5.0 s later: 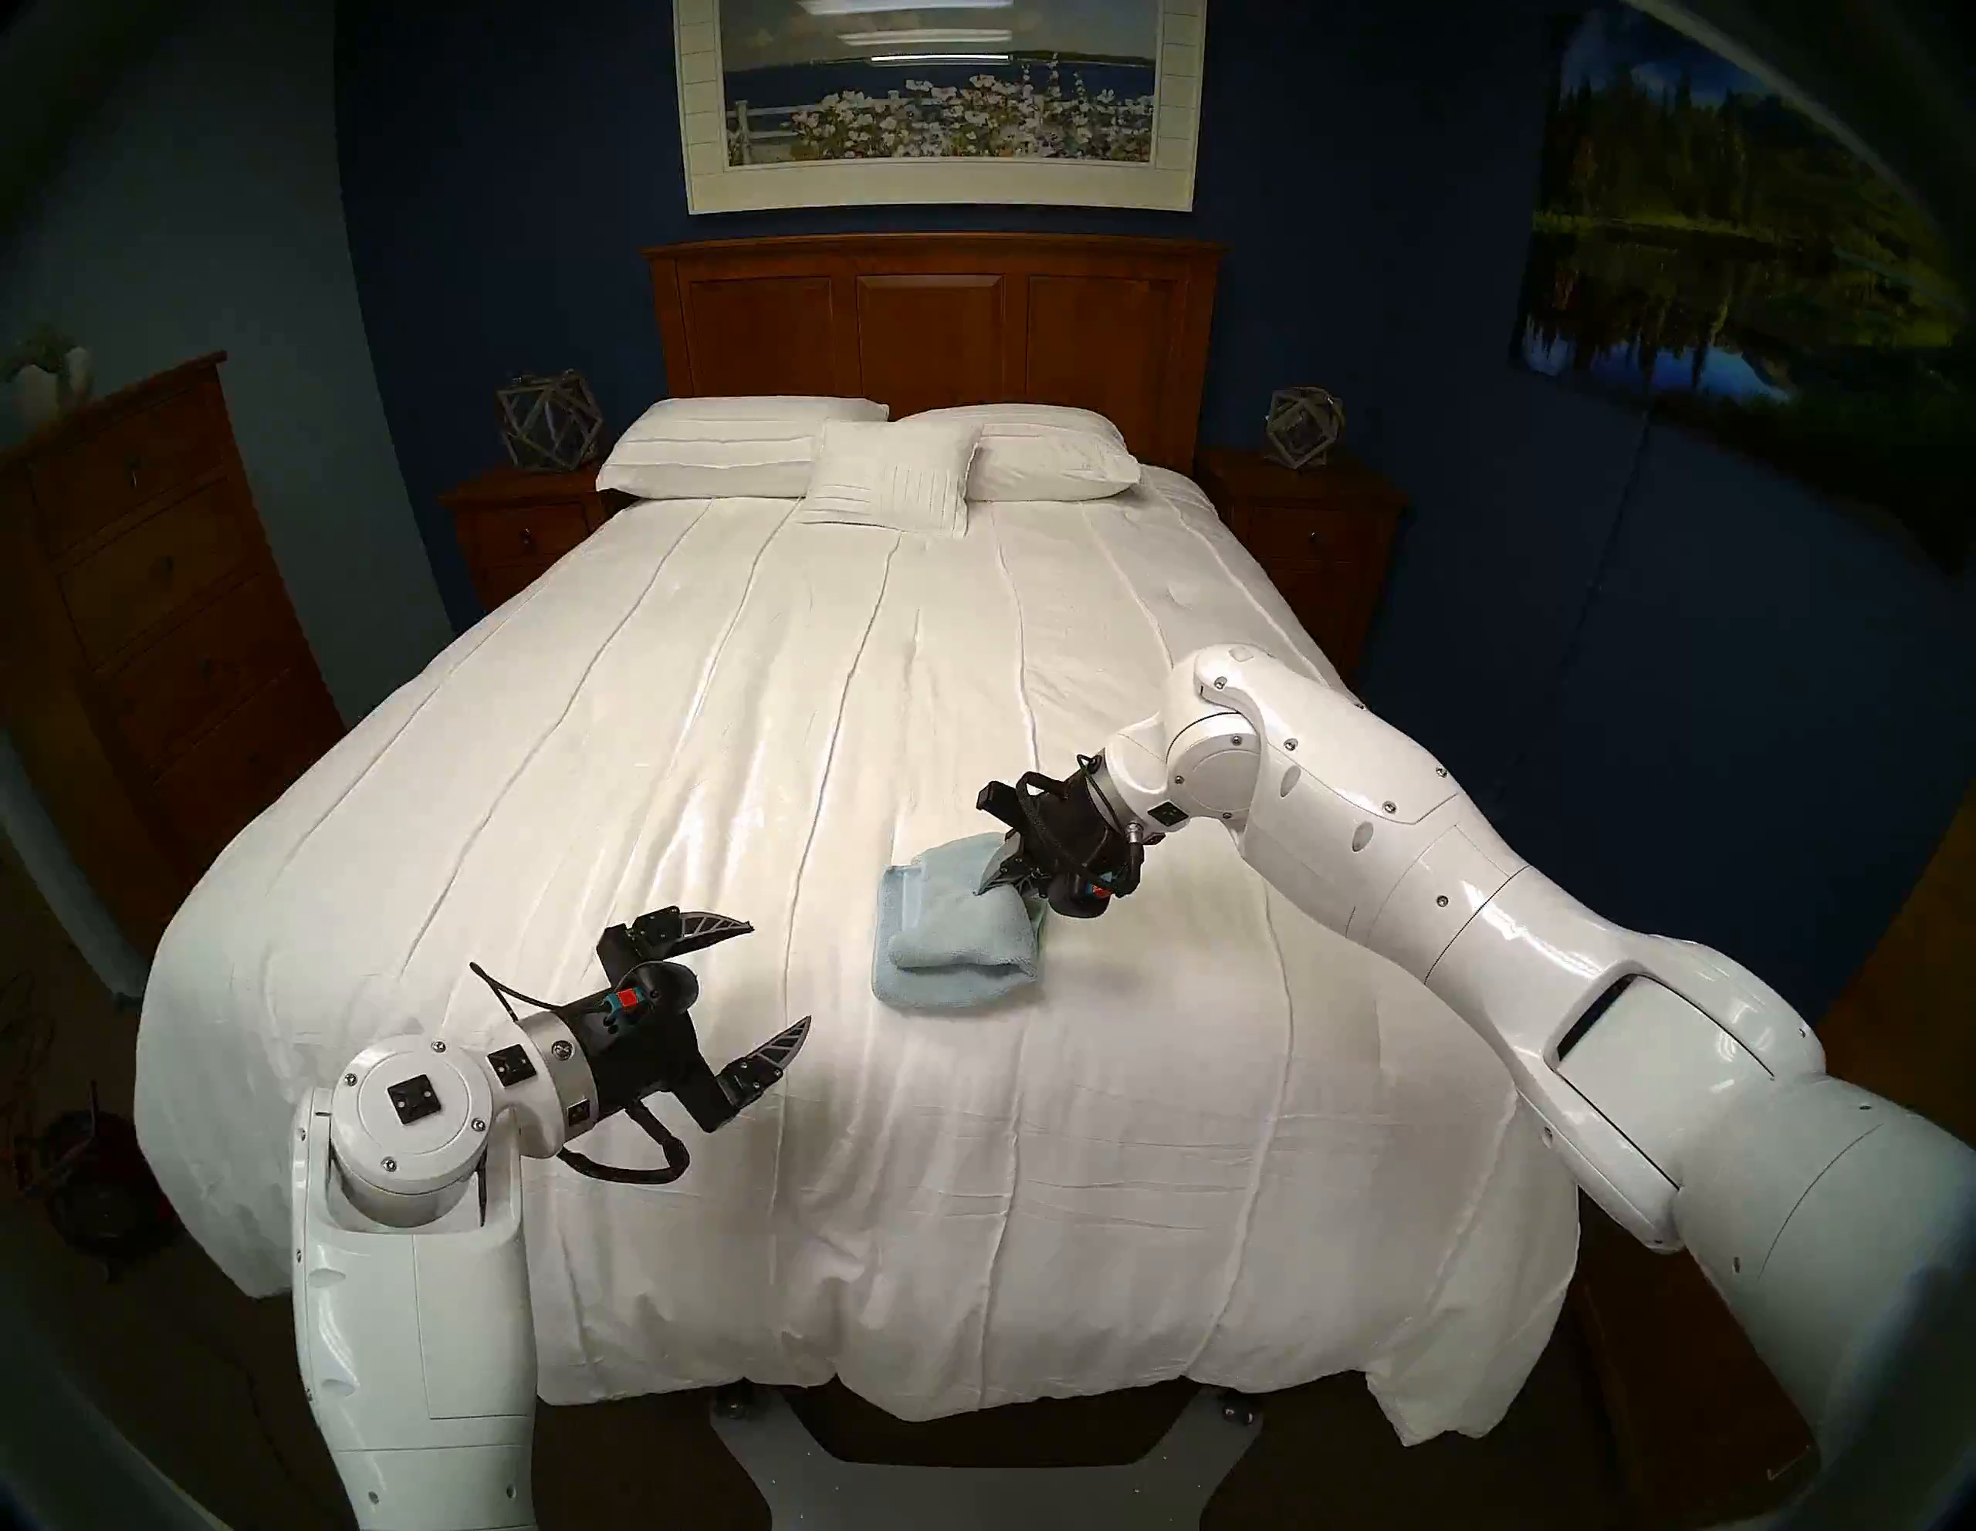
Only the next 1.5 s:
robot's right gripper: (978, 897)/(980, 898) (1011, 885)/(1014, 887) (1021, 873)/(1086, 904) (1107, 852)/(1172, 893)

